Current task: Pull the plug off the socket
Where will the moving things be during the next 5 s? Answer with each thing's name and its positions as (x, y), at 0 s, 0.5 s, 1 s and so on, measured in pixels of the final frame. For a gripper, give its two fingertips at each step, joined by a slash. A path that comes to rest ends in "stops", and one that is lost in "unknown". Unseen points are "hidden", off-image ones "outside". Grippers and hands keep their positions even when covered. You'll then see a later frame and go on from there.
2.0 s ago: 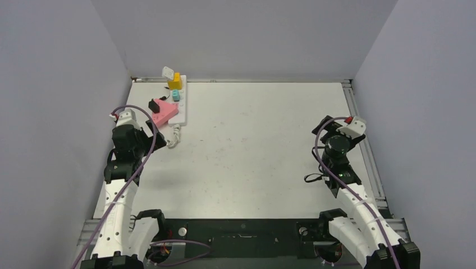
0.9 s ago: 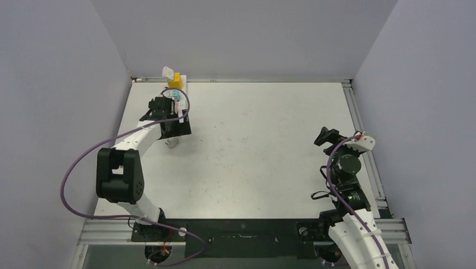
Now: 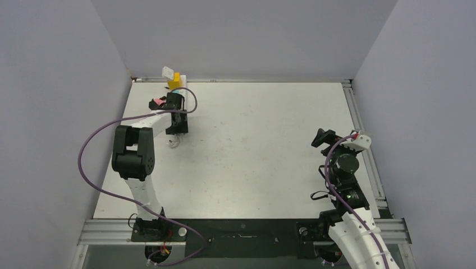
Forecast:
white power strip: (178, 100) (183, 103) (230, 122) (262, 145) (265, 147) stops
pink triangular socket adapter: (164, 111) (175, 118) (220, 138) (249, 158) (251, 161) stops
black plug with thin cable: (154, 106) (164, 111) (209, 133) (240, 152) hidden (242, 155) (242, 155) hidden hidden hidden hidden
robot's left gripper: (176, 133)/(183, 133) (195, 134)/(196, 134) (240, 156)/(241, 156) (257, 183)/(267, 190) (254, 153)/(269, 166) (220, 126)/(238, 129) (217, 132)/(234, 132) (205, 128)/(222, 125) (206, 128)/(223, 125) (215, 131)/(230, 127) (224, 139)/(239, 135)
robot's right gripper: (321, 129)/(340, 137) (316, 131)/(335, 137) (310, 133)/(330, 138) (313, 131)/(333, 137) (311, 132)/(331, 138) (285, 141)/(303, 147) (238, 150)/(259, 151) (233, 149)/(252, 149) (236, 150)/(249, 150) (244, 152)/(253, 152) (240, 152)/(251, 152)

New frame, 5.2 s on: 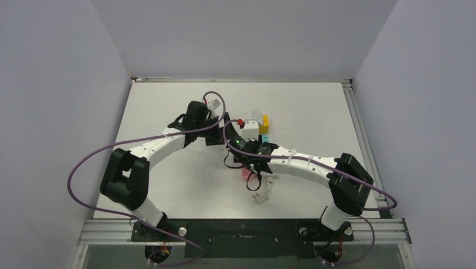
robot's left gripper: (226, 142)/(240, 138) (227, 159)/(237, 155) (235, 162)/(242, 159) (242, 161)/(247, 158) (245, 161)/(247, 159) (246, 161)/(247, 160) (246, 163)/(250, 160) stops
robot's right gripper: (239, 153)/(250, 152) (242, 155)/(250, 154) (246, 156)/(251, 155) stops

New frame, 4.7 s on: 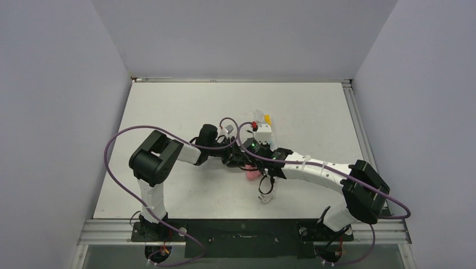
black plug with thin cable: hidden hidden hidden hidden hidden hidden hidden (248, 131) (239, 128) (228, 129) (227, 134)
robot's left gripper: (248, 164)/(250, 162) (248, 165)/(250, 162) (248, 164)/(250, 162) (248, 165)/(250, 163) (248, 165)/(250, 163) (247, 165)/(250, 163) (243, 161)/(250, 158) (227, 148)/(238, 144) (195, 128)/(209, 122) (191, 128)/(205, 123) (191, 129)/(206, 123)
robot's right gripper: (249, 156)/(254, 156) (248, 156)/(253, 156) (249, 156)/(254, 156) (248, 156)/(253, 156) (249, 156)/(254, 156) (247, 154)/(252, 154) (251, 146)/(256, 146) (249, 128)/(254, 128) (232, 122)/(237, 122) (224, 127)/(229, 127) (217, 126)/(232, 126)

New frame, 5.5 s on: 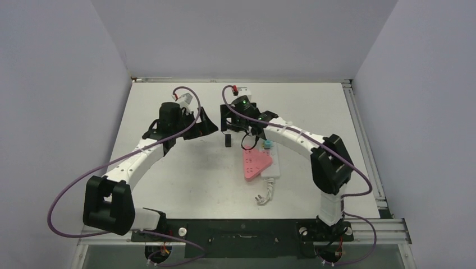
robot's left gripper: (202, 132)/(217, 128) (238, 149)/(250, 149) (243, 168)/(255, 166) (245, 175)/(257, 171) (249, 174)/(258, 171) (249, 174)/(258, 172) (249, 173)/(258, 169) (250, 170)/(257, 164) stops
robot's right gripper: (221, 124)/(241, 122) (273, 136)/(291, 139) (277, 159)/(292, 164) (273, 169)/(287, 173) (266, 180)/(279, 182) (267, 182)/(276, 183) (265, 180)/(270, 181) (266, 180)/(271, 181) (263, 181)/(268, 182) stops

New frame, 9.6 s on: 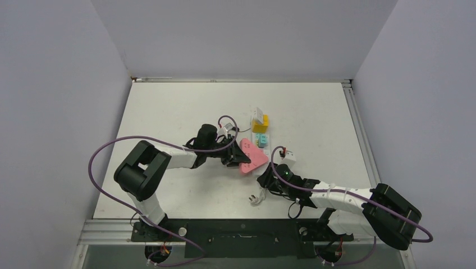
pink triangular socket adapter: (252, 156) (252, 155) (252, 155) (252, 154) (248, 147) (219, 124) (206, 130) (206, 133) (206, 140) (206, 142) (202, 142)
robot's left gripper: (248, 163)/(250, 161) (247, 164)/(249, 162) (246, 164)/(248, 162) (249, 160)/(250, 158) (248, 156)/(249, 154) (216, 129)/(217, 127) (206, 135)/(208, 133) (205, 138)/(209, 134) (198, 146)/(210, 135) (195, 135)/(209, 126) (238, 155)/(250, 153)
robot's right gripper: (259, 179)/(263, 180) (259, 180)/(264, 181) (258, 180)/(263, 181) (259, 180)/(264, 181) (260, 181)/(265, 182) (268, 182)/(273, 183) (268, 182)/(273, 183) (268, 182)/(273, 183) (269, 182)/(274, 183) (267, 181)/(272, 182) (260, 173)/(264, 174)

